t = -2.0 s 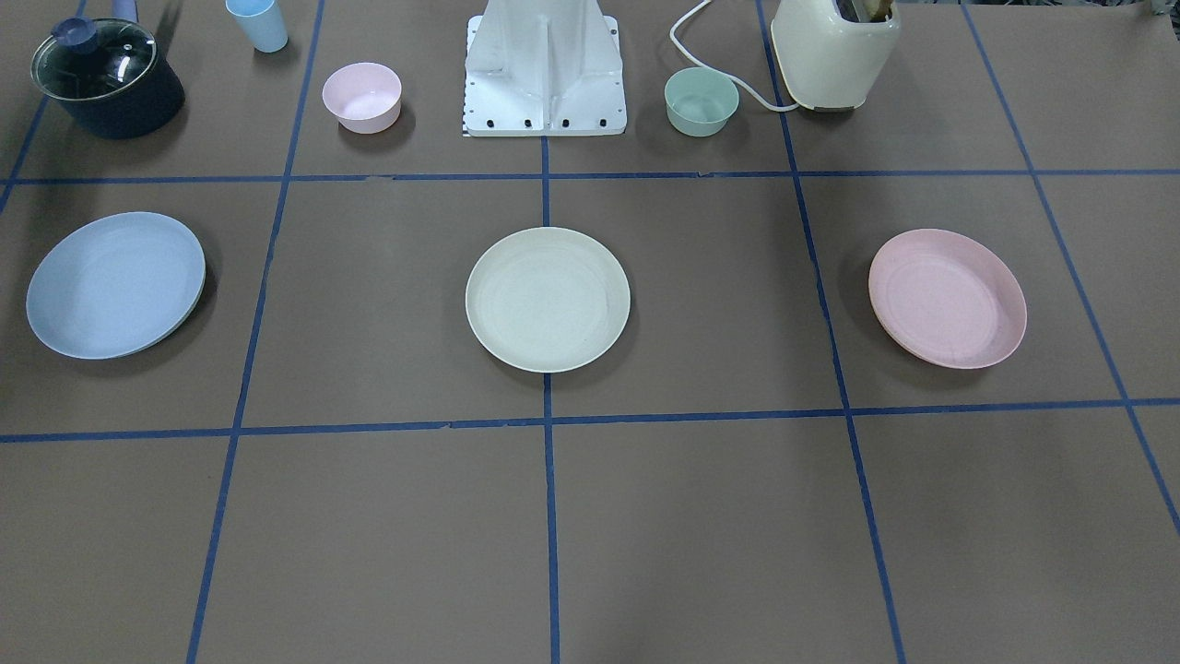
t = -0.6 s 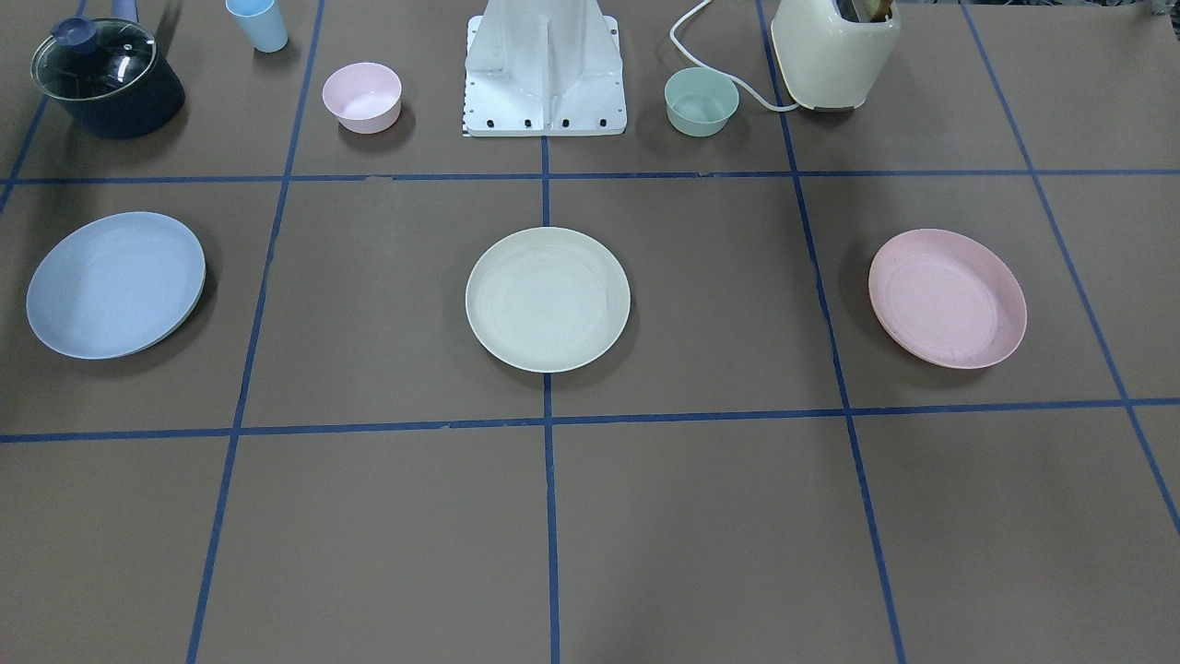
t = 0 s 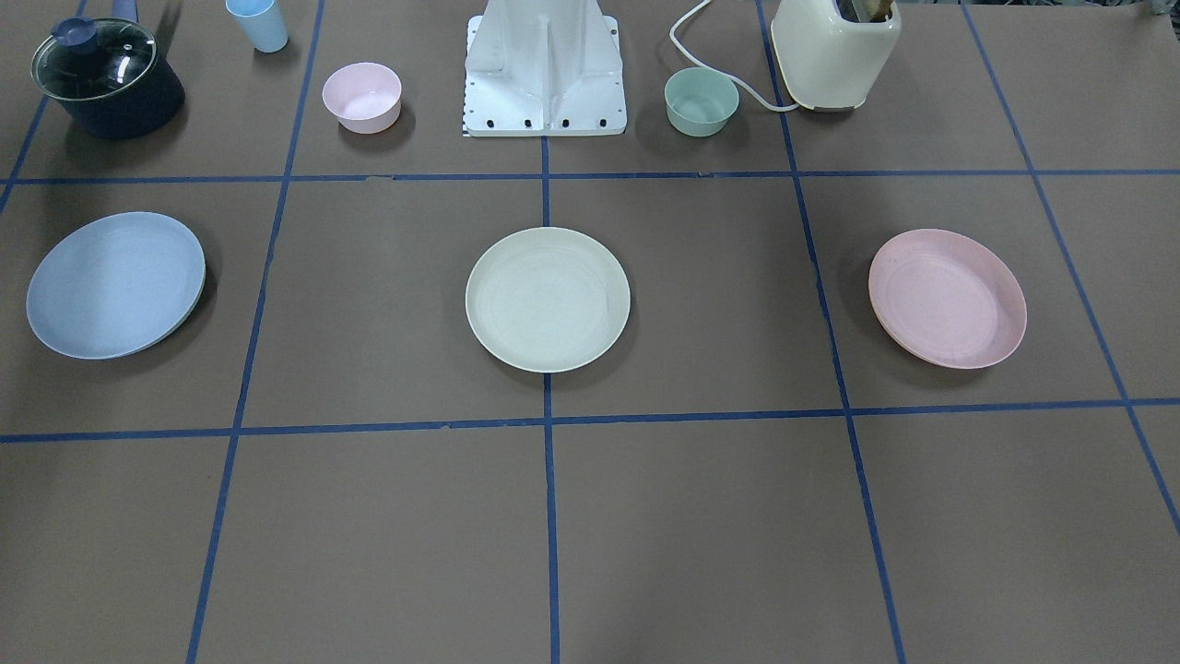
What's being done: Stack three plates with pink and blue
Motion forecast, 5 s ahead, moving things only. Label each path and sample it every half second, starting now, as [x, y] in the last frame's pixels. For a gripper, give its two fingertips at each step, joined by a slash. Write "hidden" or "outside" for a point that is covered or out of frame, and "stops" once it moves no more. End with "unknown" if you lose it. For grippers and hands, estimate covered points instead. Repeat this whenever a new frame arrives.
pink plate: [948, 299] [948, 299] [948, 299] [948, 299] [947, 299] [937, 291] [906, 280] [833, 260] [752, 260] [667, 271] [581, 282]
robot's left gripper: outside outside [1167, 309]/[1097, 284] [1087, 316]/[1029, 295] [1044, 314]/[1000, 299] [1017, 311]/[1008, 308] [991, 304]/[988, 302] [930, 282]/[927, 281] [805, 278]/[802, 277] [657, 274]/[654, 273] [626, 293]/[623, 293]

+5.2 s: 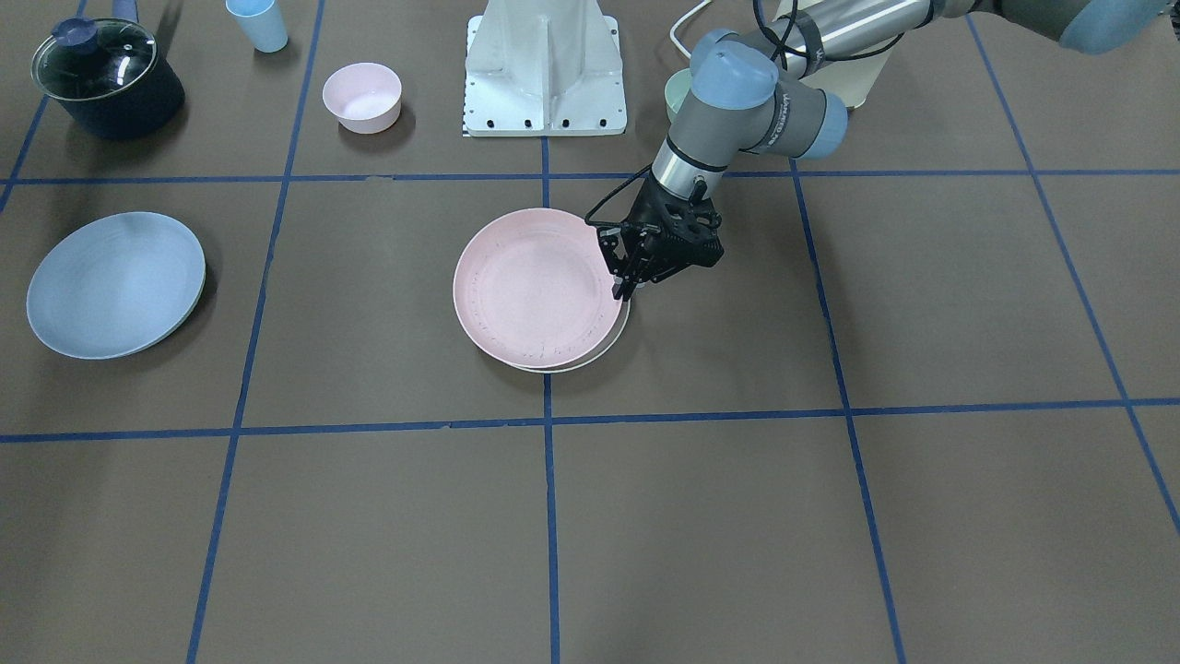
blue plate: [116, 284] [116, 284] [116, 284] [120, 283] [130, 281] [139, 280] [189, 281] [320, 287] [447, 293] [499, 283] [536, 280]
robot's left gripper: [622, 296]/[619, 296] [645, 295]/[610, 286] [733, 284]/[666, 258] [885, 302]/[809, 264] [922, 306]/[844, 267] stops
robot's right gripper: outside outside outside [21, 264]/outside [51, 277]/outside [42, 286]/[30, 287] [64, 294]/[61, 294] [157, 317]/[154, 318] [357, 300]/[354, 300] [442, 279]/[439, 279] [452, 278]/[449, 278]

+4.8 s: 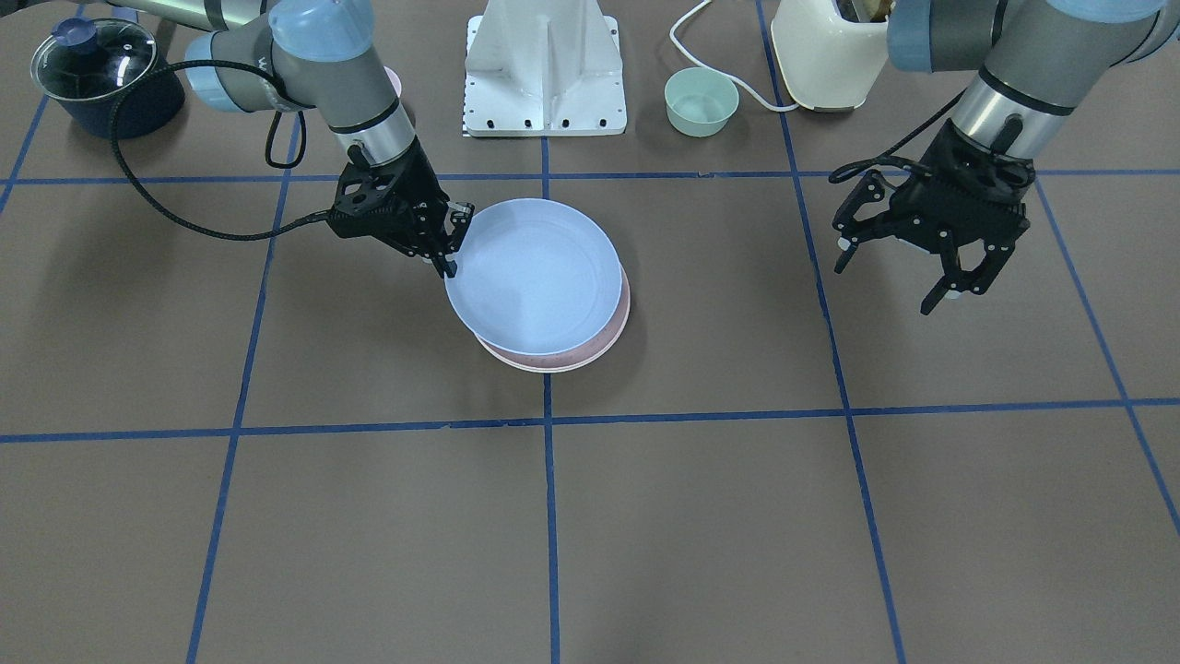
robot's left gripper: [921, 308]/[843, 270] [921, 309]/[843, 271] [922, 309]/[844, 272] [940, 306]/[862, 272] [1042, 301]/[960, 278] outside/[1095, 266] outside/[1178, 244] outside outside outside outside
robot's right gripper: [450, 277]/[447, 277] [460, 276]/[455, 276] [486, 285]/[445, 287] [425, 305]/[351, 305] [179, 339]/[79, 353] outside outside outside stops

